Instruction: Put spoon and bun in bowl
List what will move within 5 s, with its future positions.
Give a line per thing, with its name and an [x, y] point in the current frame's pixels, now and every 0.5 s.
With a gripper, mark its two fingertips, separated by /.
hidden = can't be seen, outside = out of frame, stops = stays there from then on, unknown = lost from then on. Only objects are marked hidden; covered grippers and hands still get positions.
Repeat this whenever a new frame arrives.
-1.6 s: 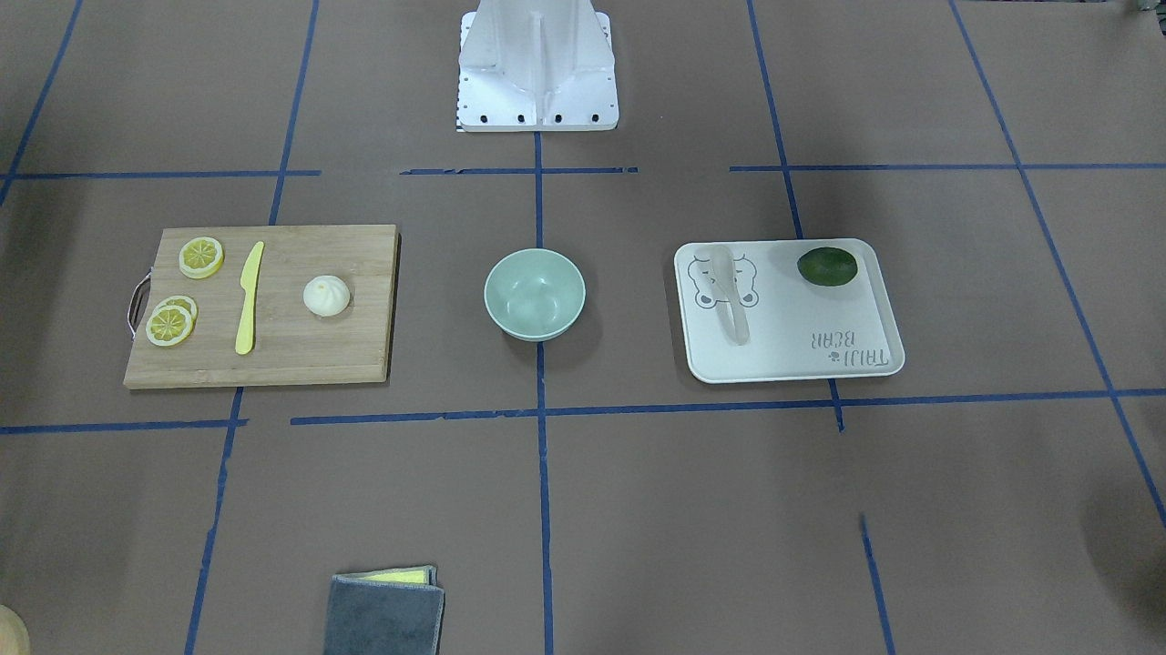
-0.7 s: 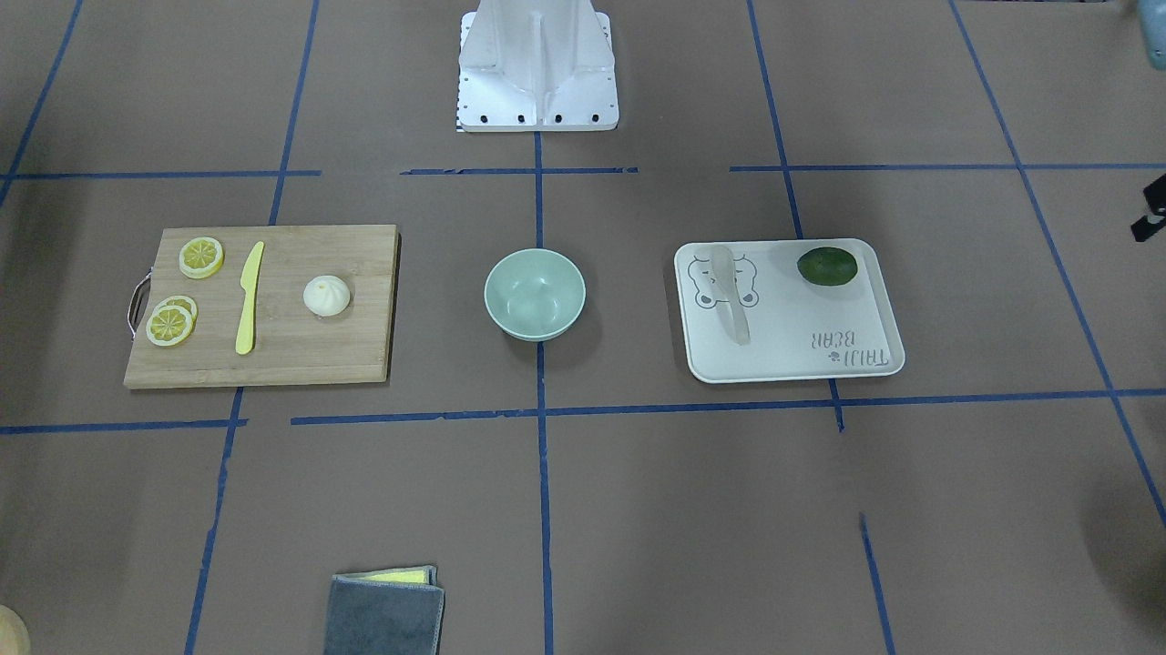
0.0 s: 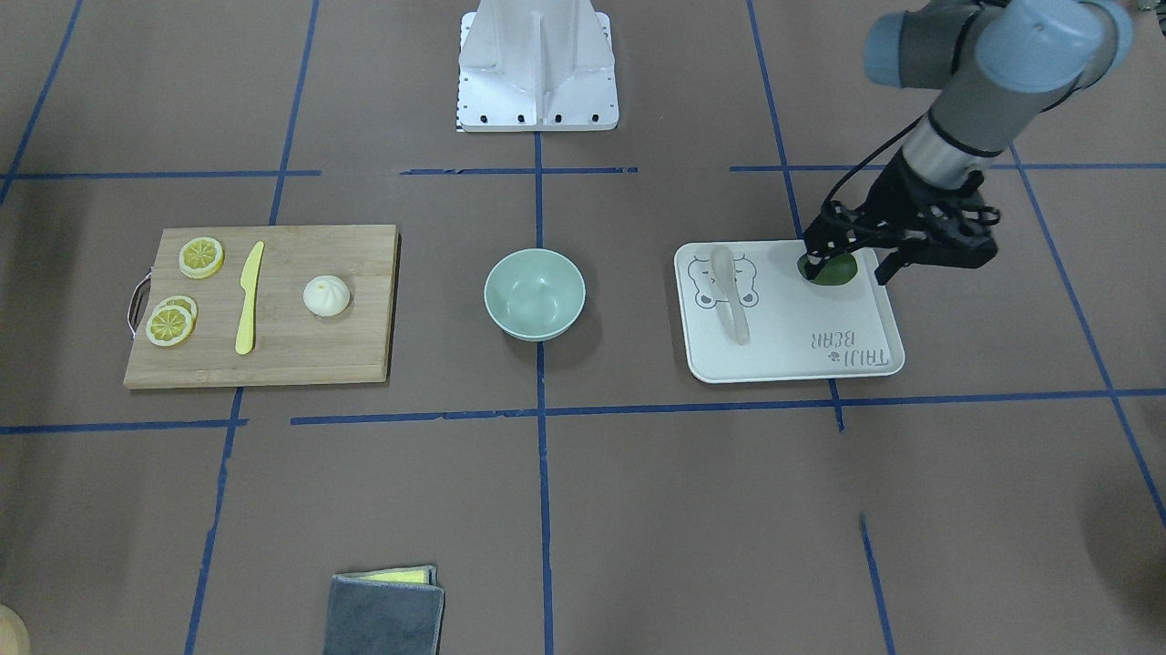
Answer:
white spoon: [729, 291] [729, 291] [729, 291] [729, 292] [736, 297] [743, 303] [738, 306] [676, 301] [614, 296] [585, 300] [573, 301]
robot's left gripper: [880, 280]/[815, 274] [780, 301]/[721, 301] [750, 300]/[700, 303] [749, 302]/[707, 304] [734, 306]/[722, 307] [755, 317]/[744, 318] [736, 316]/[724, 317] [671, 305]/[660, 306] [611, 297]/[600, 299] [584, 304]/[572, 306] [575, 302]/[564, 303]
robot's right gripper: outside outside outside outside outside outside [71, 326]/outside [209, 319]/[142, 323] [290, 309]/[225, 313] [335, 297]/[271, 303] [355, 293]/[292, 296]

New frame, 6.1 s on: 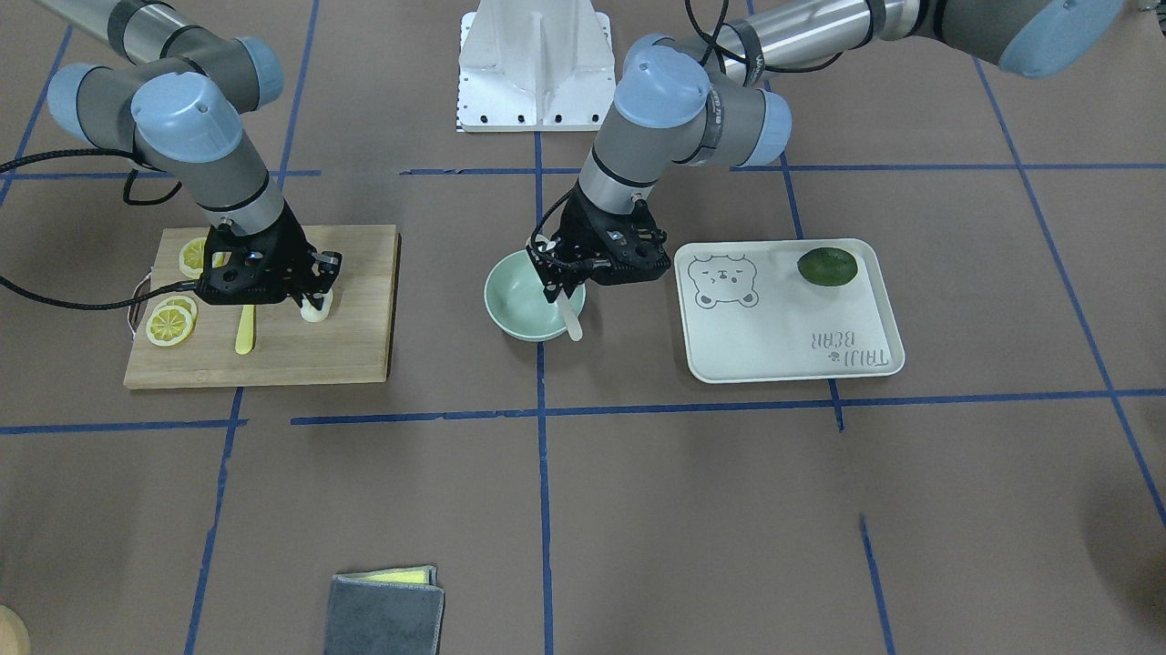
white spoon: [559, 297] [542, 301] [543, 311] [545, 315] [543, 313] [543, 313] [545, 315] [548, 314] stops
white round bun: [317, 302] [309, 293] [311, 289] [320, 285] [379, 282] [457, 286] [517, 286] [523, 292] [524, 300] stops
robot's left gripper: [560, 299]/[549, 301] [536, 302]/[526, 303] [550, 320]/[539, 321] [568, 316]/[529, 320] [610, 304]/[549, 311] [742, 310]/[669, 314] [896, 324]/[811, 322] [973, 331]/[882, 327] [979, 333]/[888, 328] [983, 332]/[893, 328] [1050, 322]/[958, 312]
robot's right gripper: [318, 307]/[308, 307] [311, 296]/[301, 296] [311, 294]/[303, 294] [318, 290]/[310, 290] [370, 286]/[362, 286] [455, 288]/[447, 289] [520, 286]/[512, 286] [548, 283]/[514, 284] [566, 278]/[501, 280] [563, 280]/[495, 281] [410, 280]/[337, 284]

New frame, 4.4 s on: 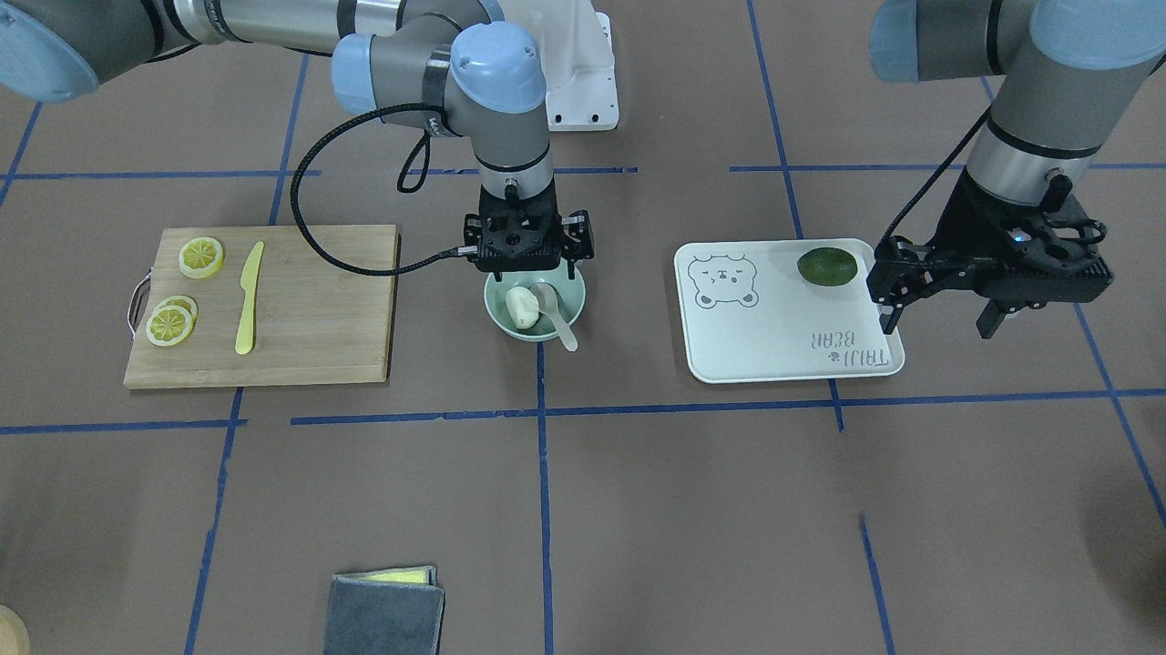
robot's left gripper: [980, 333]/[889, 329] [1023, 325]/[933, 317] [1146, 307]/[1053, 291] outside outside outside stops
robot's right gripper: [567, 278]/[501, 280] [471, 281]/[400, 283] [218, 293]/[137, 302] outside outside outside outside outside outside outside outside

